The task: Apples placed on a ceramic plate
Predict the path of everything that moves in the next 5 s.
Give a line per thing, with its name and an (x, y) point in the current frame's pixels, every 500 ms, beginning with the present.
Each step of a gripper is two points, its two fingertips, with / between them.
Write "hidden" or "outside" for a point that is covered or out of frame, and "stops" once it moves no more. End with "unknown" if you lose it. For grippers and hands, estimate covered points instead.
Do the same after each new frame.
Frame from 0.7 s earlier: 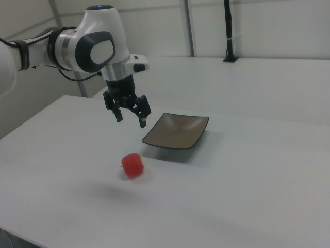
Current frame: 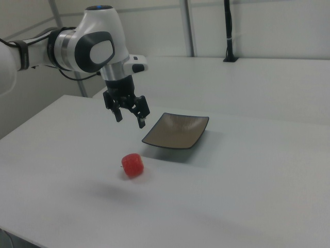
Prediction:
red apple: (133, 165) (133, 165) (133, 165) (133, 165) (133, 165) (136, 155) (140, 143) (144, 132) (150, 131) (155, 132) (161, 133)
gripper: (142, 127)/(122, 121) (135, 135)/(121, 125) (130, 149)/(122, 138) (131, 159)/(126, 147) (133, 165)/(128, 154) (133, 164)/(130, 156) (135, 154)/(132, 146) (144, 134)/(141, 126) (151, 126)/(147, 116) (153, 131)/(147, 118) (153, 130)/(147, 117)

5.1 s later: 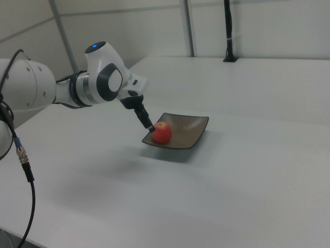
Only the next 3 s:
red apple: (161, 133) (165, 133) (169, 134) (171, 134) (172, 133) stops
gripper: (153, 130)/(147, 117) (154, 129)/(147, 117) (151, 134)/(138, 129) (144, 130)/(125, 129) (146, 123)/(126, 117) (144, 119)/(123, 113) (144, 120)/(123, 115)

